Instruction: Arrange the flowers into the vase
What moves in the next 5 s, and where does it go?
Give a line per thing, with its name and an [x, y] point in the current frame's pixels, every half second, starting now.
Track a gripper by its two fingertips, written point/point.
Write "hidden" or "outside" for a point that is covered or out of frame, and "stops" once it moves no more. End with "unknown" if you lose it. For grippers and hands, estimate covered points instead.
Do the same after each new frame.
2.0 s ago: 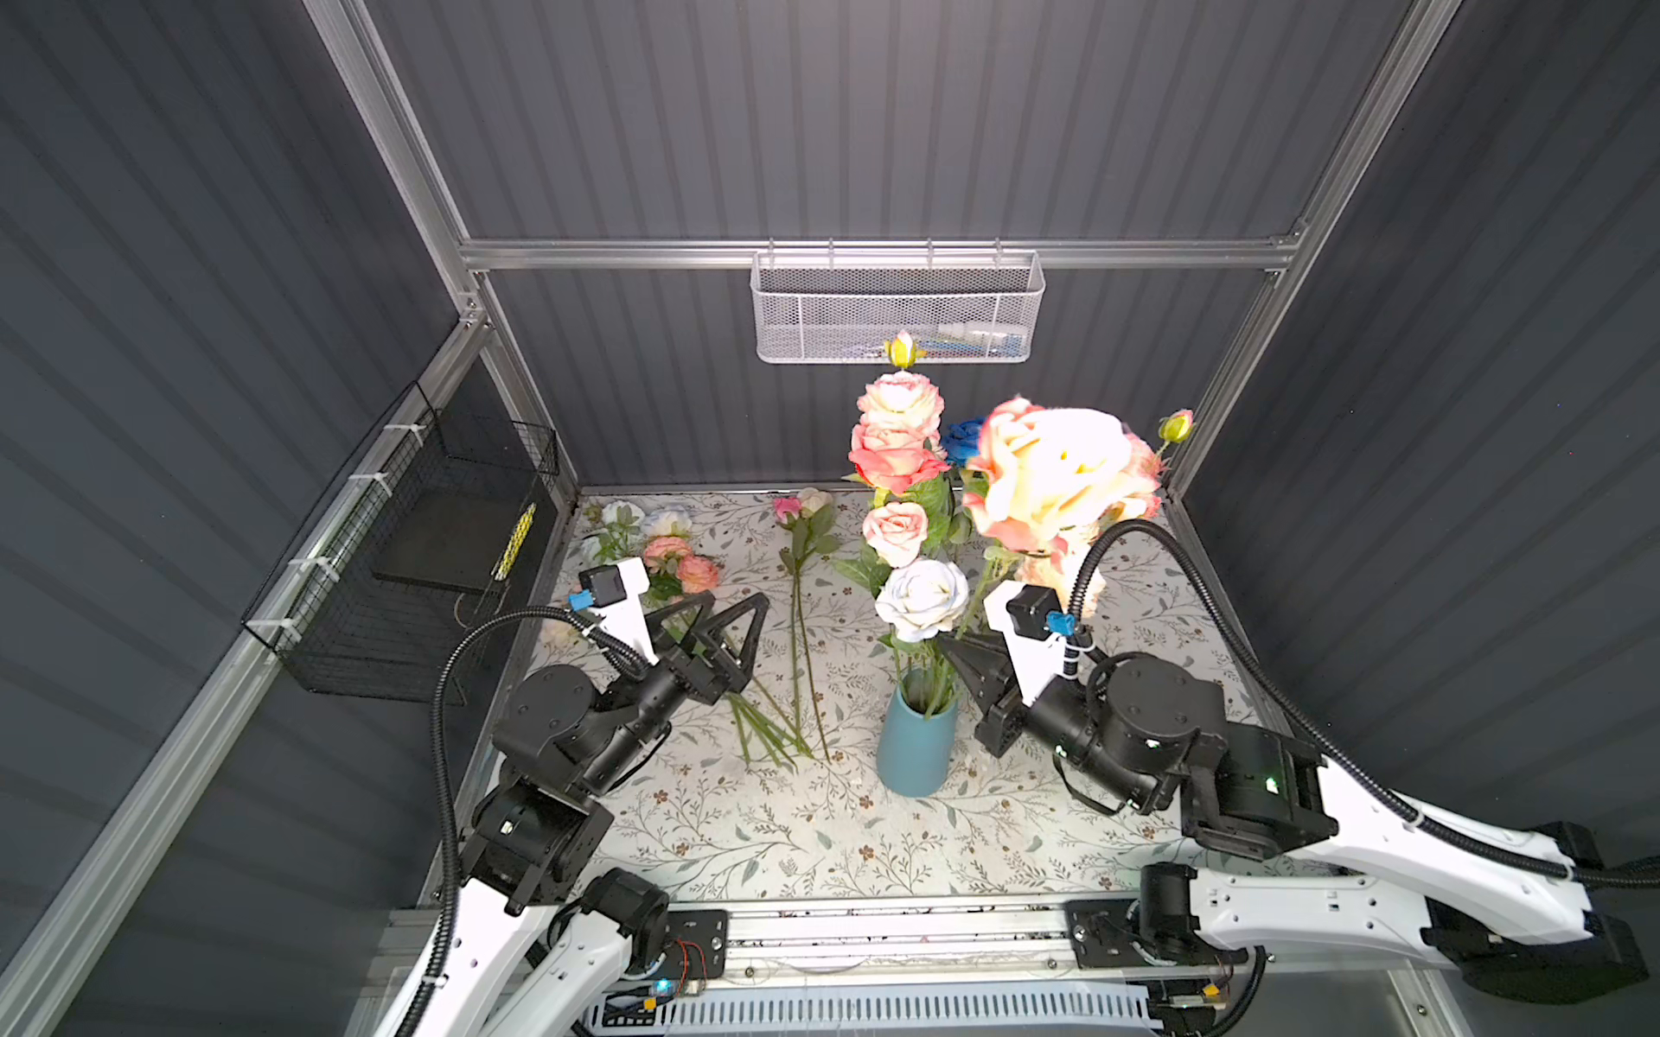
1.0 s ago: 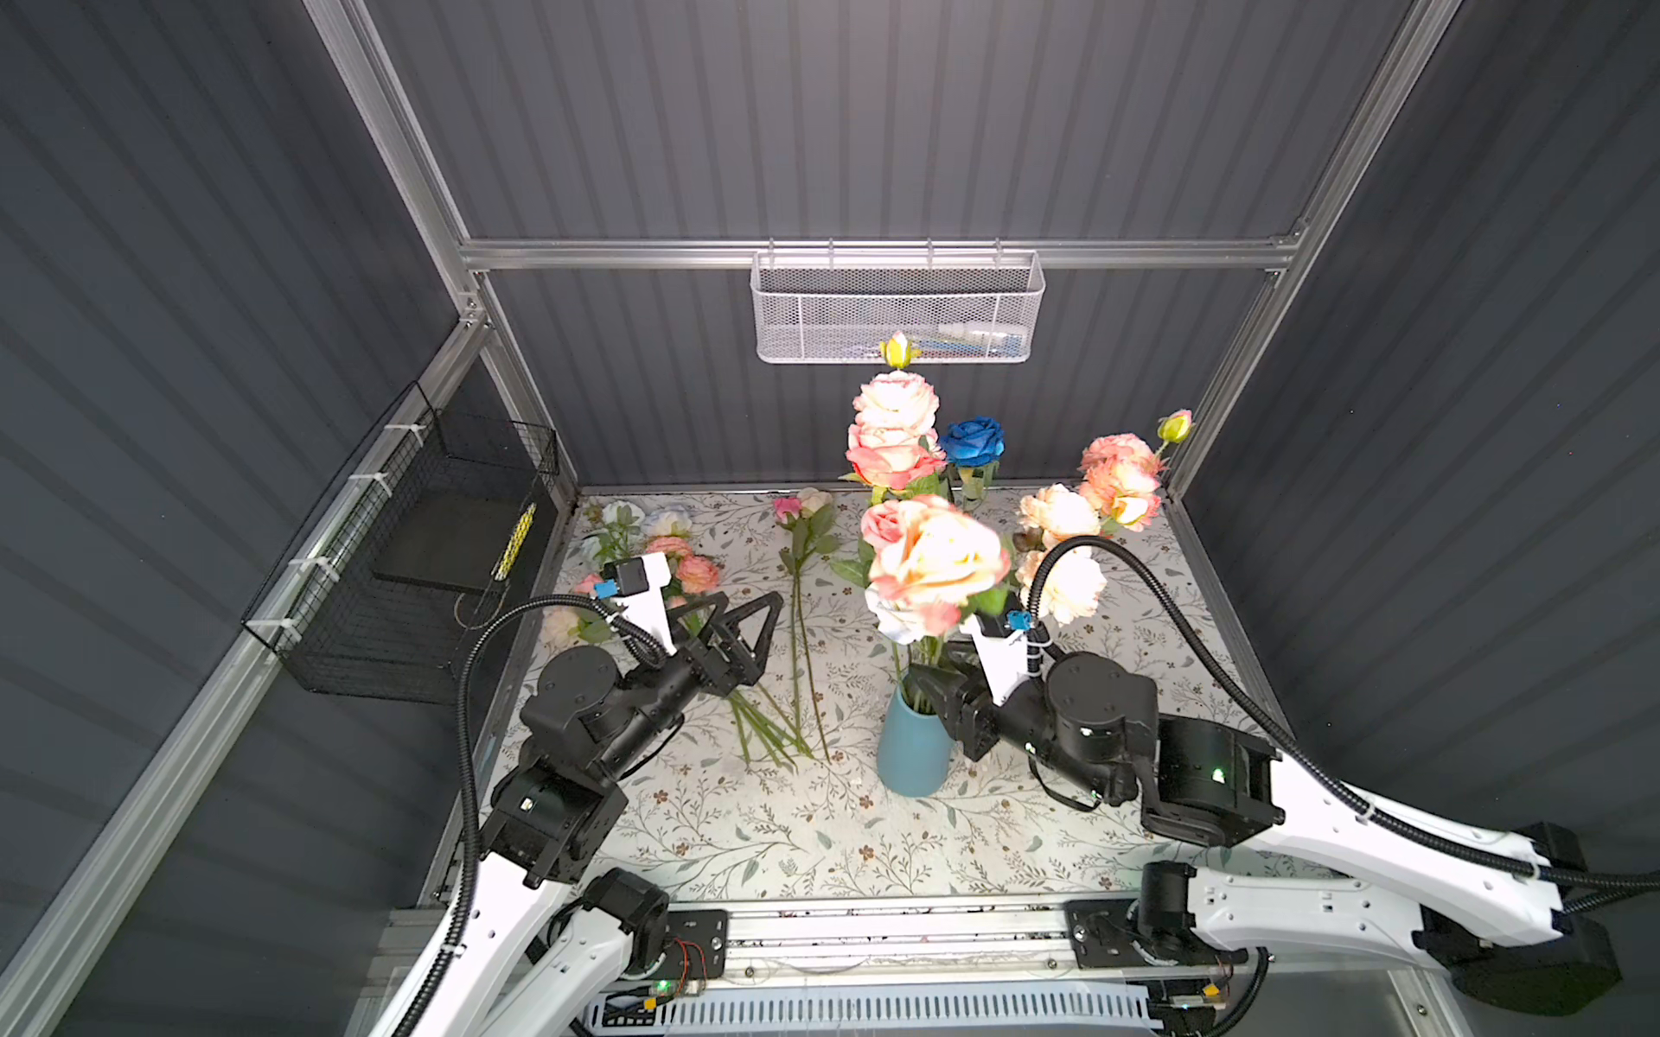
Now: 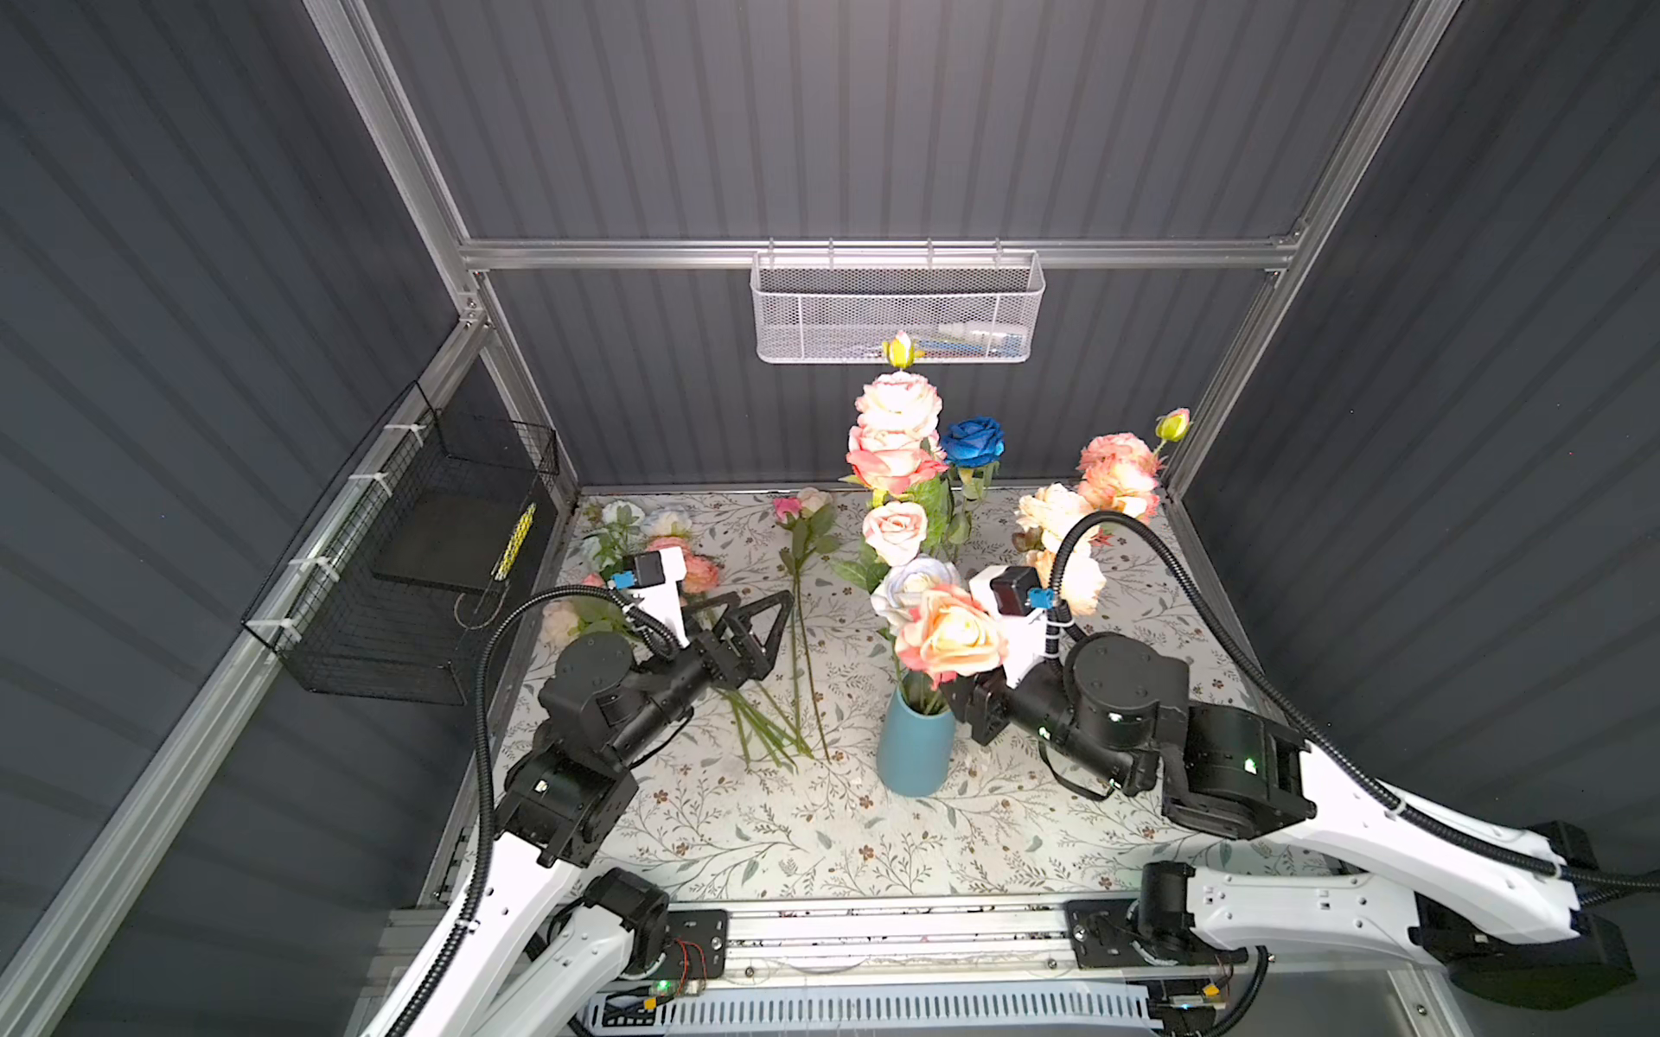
large peach rose: [944, 640] [988, 682] [1030, 689] [1037, 679] [1053, 659] [1053, 664] [1053, 664] [1053, 664] [1053, 664] [1034, 648] [1016, 623]
teal vase: [916, 739] [916, 739] [916, 739] [916, 739] [916, 739] [916, 739] [916, 739] [916, 739] [916, 739] [912, 716] [908, 690]
robot's left gripper: [739, 596]/[790, 597] [731, 602]/[785, 597] [739, 607]/[793, 598] [741, 620]/[796, 607] [740, 635]/[797, 618] [744, 645]/[801, 626] [789, 679]/[842, 661] [801, 683]/[851, 665] [818, 685]/[867, 670] [831, 680]/[878, 666] [838, 676]/[884, 661]
robot's right gripper: [916, 647]/[943, 625] [938, 696]/[981, 644] [989, 735]/[1026, 681] [990, 764]/[1030, 713] [985, 790]/[1028, 750] [969, 817]/[1011, 790] [940, 819]/[981, 803] [926, 815]/[966, 802] [921, 793]/[960, 784] [915, 775]/[954, 769] [906, 747]/[946, 740]

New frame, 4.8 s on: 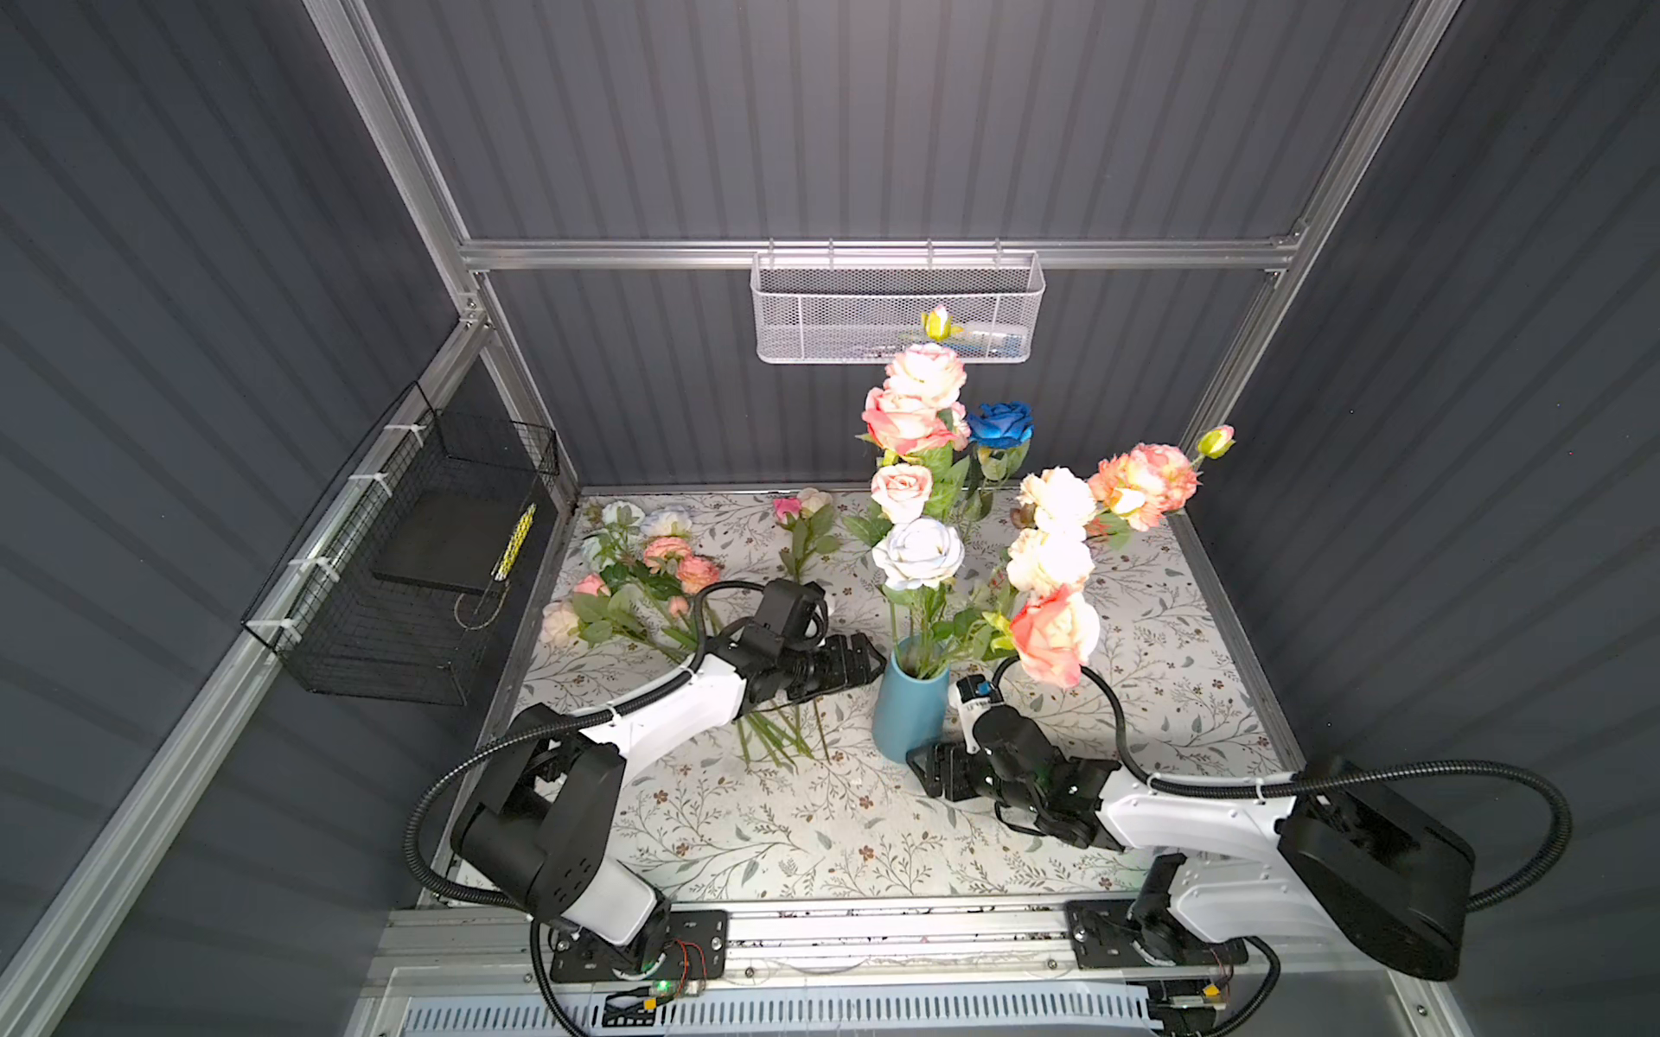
large peach rose: [1022, 638] [1005, 594] [989, 554] [973, 522] [963, 491] stops
teal vase: [910, 700] [902, 670] [893, 636] [888, 609] [887, 588] stops
white ribbed vase: hidden hidden [1025, 588] [1027, 578] [1023, 553] [1001, 535] stops
robot's left gripper: [839, 678]/[885, 664] [831, 658]/[879, 643] [820, 631]/[866, 613] [820, 605]/[863, 586] [820, 581]/[862, 561] [820, 578]/[862, 558] [818, 578]/[861, 558] [804, 580]/[849, 557] [790, 582]/[837, 557] [785, 618]/[828, 589] [779, 636]/[822, 608]
robot's right gripper: [908, 757]/[948, 750] [901, 727]/[941, 722] [889, 689]/[928, 686] [884, 664]/[922, 663] [881, 640]/[918, 641] [878, 644]/[919, 645] [901, 648]/[946, 650] [988, 613]/[1040, 632] [1009, 533]/[1057, 558] [972, 524]/[1018, 543] [962, 534]/[1012, 548]

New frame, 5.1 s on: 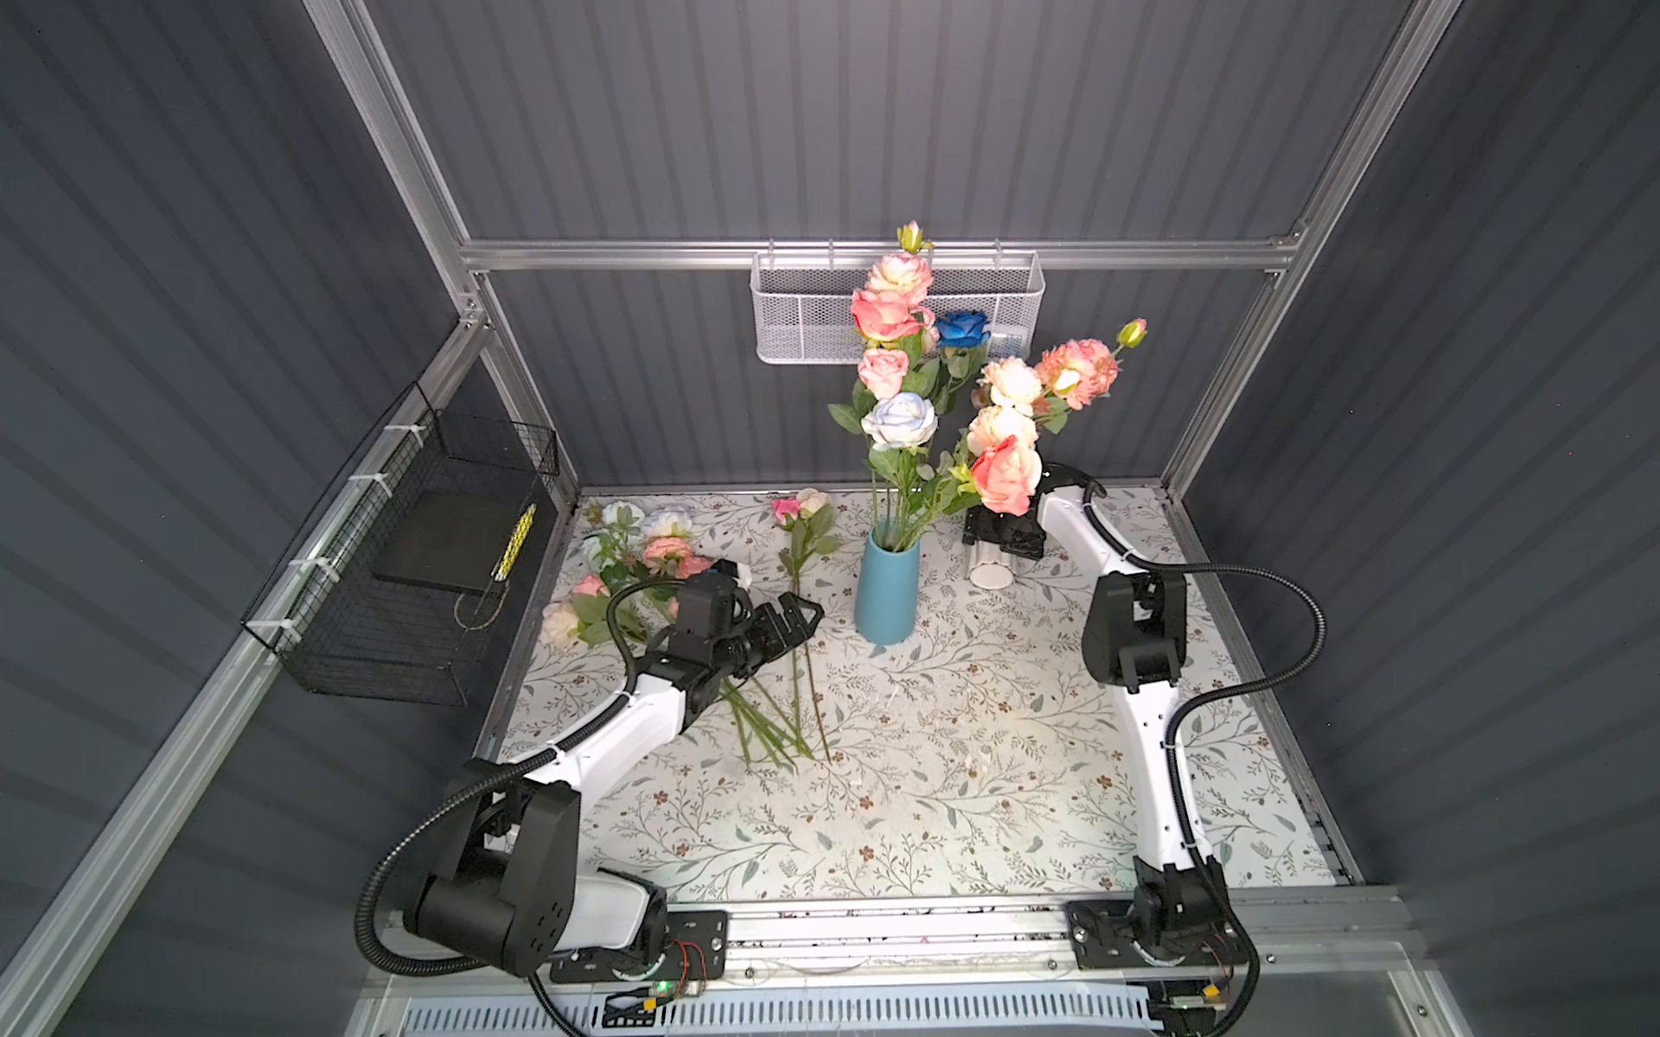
white ribbed vase: [991, 529] [999, 576] [1004, 622] [975, 662] [965, 682] stops
robot's left gripper: [779, 637]/[821, 609] [777, 640]/[820, 612] [772, 643]/[815, 616] [769, 646]/[813, 622] [785, 655]/[831, 635] [798, 657]/[845, 639] [833, 633]/[882, 620] [819, 638]/[871, 624] [810, 660]/[861, 649] [804, 671]/[854, 663] [803, 670]/[853, 663]
robot's right gripper: [961, 540]/[1009, 551] [973, 575]/[1016, 590] [977, 649]/[1025, 655] [944, 697]/[999, 683] [935, 713]/[991, 703] [935, 739]/[1002, 727] [943, 749]/[1009, 738] [970, 715]/[1029, 722] [975, 658]/[1028, 688] [968, 637]/[1024, 669] [956, 647]/[1008, 671]

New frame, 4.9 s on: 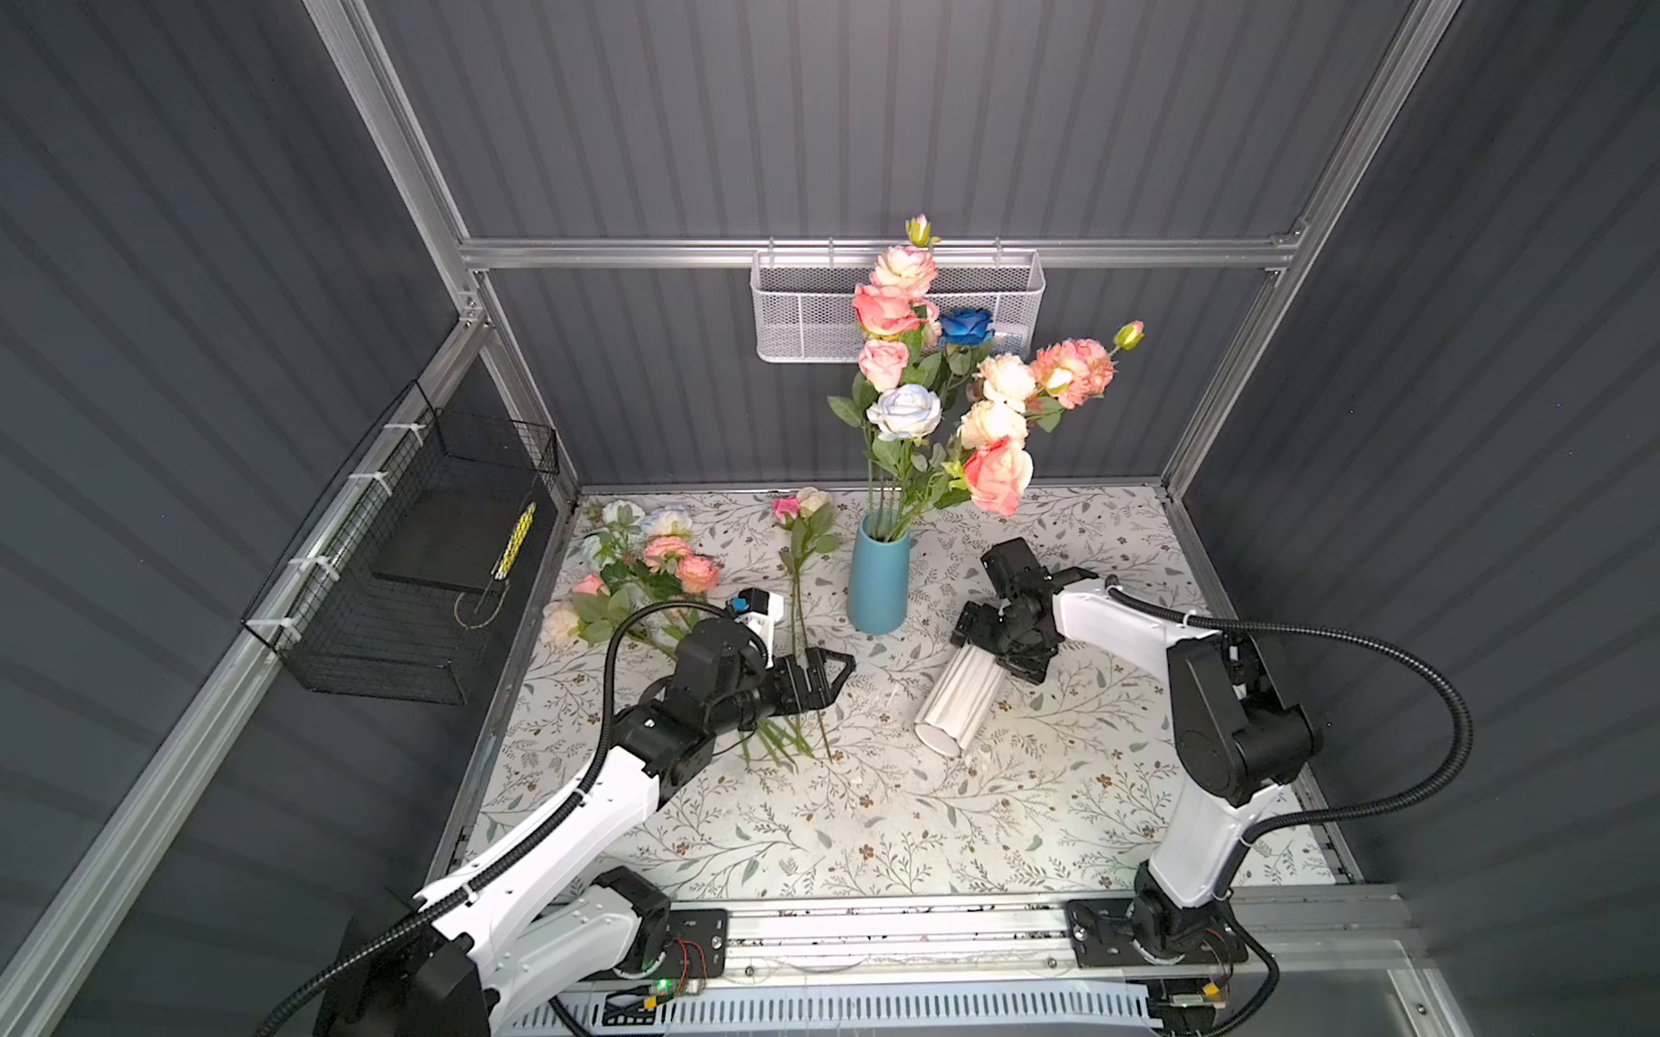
white ribbed vase: [965, 682] [978, 695] [970, 690] [915, 673] [898, 685] [906, 709] [908, 723] stops
robot's left gripper: [803, 670]/[853, 663] [803, 671]/[852, 664] [796, 676]/[848, 667] [787, 667]/[842, 658] [787, 668]/[842, 659] [787, 668]/[842, 658] [785, 659]/[841, 649] [761, 647]/[805, 636] [772, 638]/[805, 629] [790, 621]/[808, 617] [786, 641]/[789, 641]
robot's right gripper: [956, 645]/[1011, 672] [959, 654]/[1005, 676] [942, 649]/[993, 645] [879, 656]/[933, 630] [862, 695]/[916, 667] [865, 705]/[932, 676] [888, 723]/[955, 691] [951, 757]/[1001, 733] [1033, 704]/[1070, 716] stops

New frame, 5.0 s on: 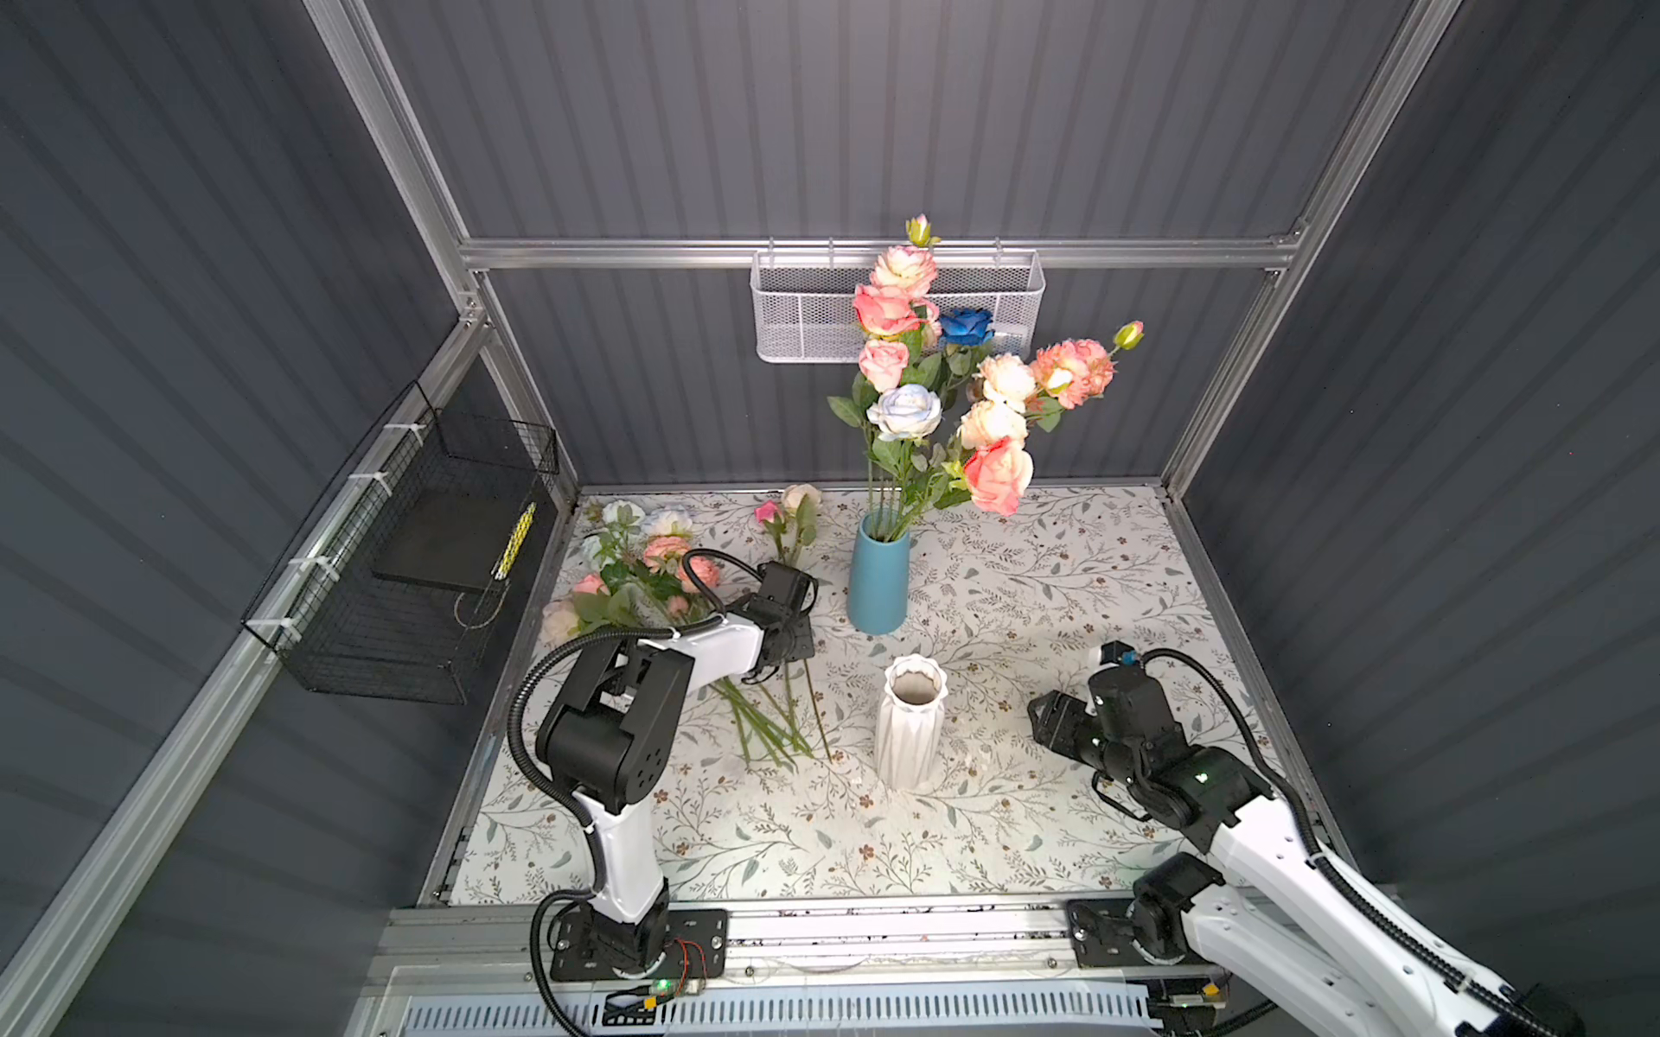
bright pink rose: [788, 588] [734, 526] [741, 586] [751, 621] [753, 617] [757, 616] [749, 581] [722, 492] [696, 403] [714, 355] [800, 368]
cream rose: [794, 568] [768, 512] [759, 575] [757, 611] stops
robot's left gripper: [786, 641]/[789, 641] [757, 600]/[760, 599] [723, 651]/[728, 650] [727, 644]/[769, 627] [769, 650]/[794, 620] [781, 637]/[788, 627] [779, 635]/[781, 633] [772, 566]/[773, 564] [742, 474]/[744, 472] [778, 446]/[781, 446] [846, 457]/[849, 458]
robot's right gripper: [1030, 706]/[1067, 722] [1019, 695]/[1075, 717] [1017, 693]/[1073, 715] [1018, 689]/[1074, 712] [1031, 685]/[1087, 710] [1037, 690]/[1094, 714] stops

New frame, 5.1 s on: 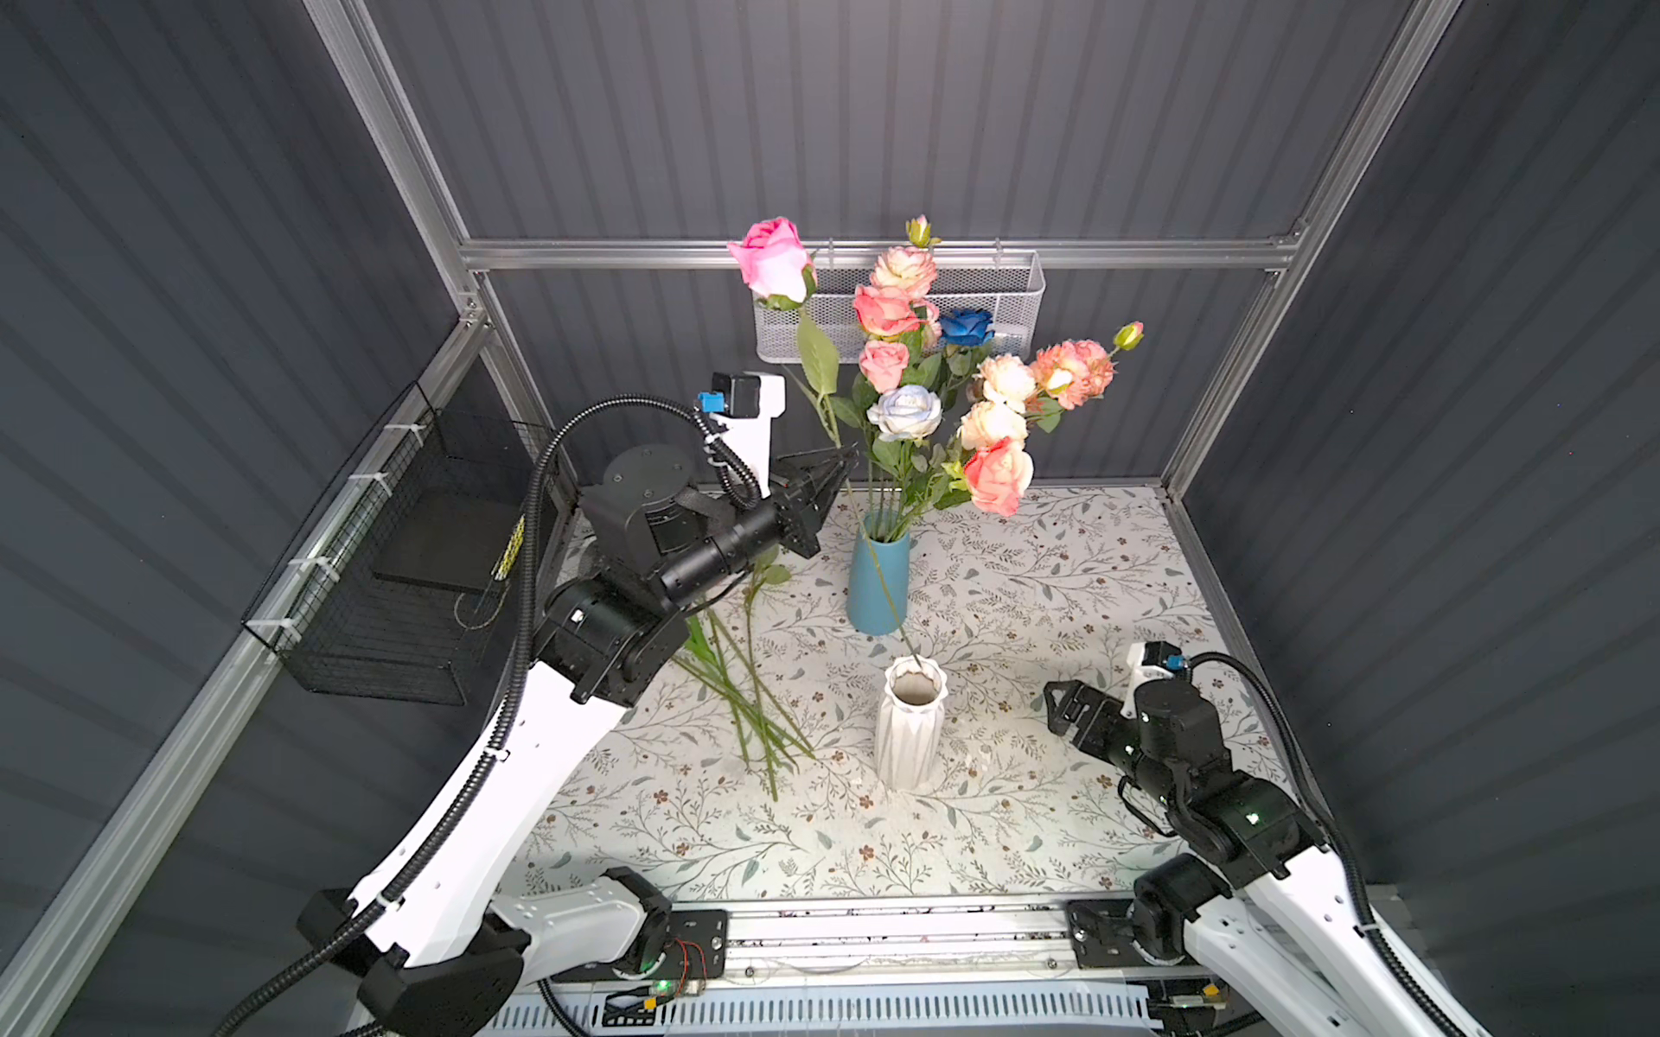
bright pink rose: [817, 371] [894, 444] [960, 555] [1012, 613] stops
cream rose: [757, 609] [757, 609] [757, 609] [757, 609] [757, 609] [757, 609] [753, 594] [751, 487] [754, 325] [908, 370] [921, 451]
robot's left gripper: [850, 453]/[852, 454] [910, 528]/[913, 529] [908, 591]/[943, 615] [800, 588]/[857, 608] [739, 638]/[779, 627] [743, 633]/[766, 627] [748, 632]/[751, 632] [729, 540]/[732, 539] [747, 417]/[749, 417] [887, 465]/[890, 466] [909, 570]/[913, 572]
robot's right gripper: [1047, 687]/[1104, 713] [1047, 687]/[1103, 711] [1039, 639]/[1088, 651] [1038, 636]/[1084, 644] [1041, 640]/[1087, 650] [1053, 649]/[1101, 659] stops

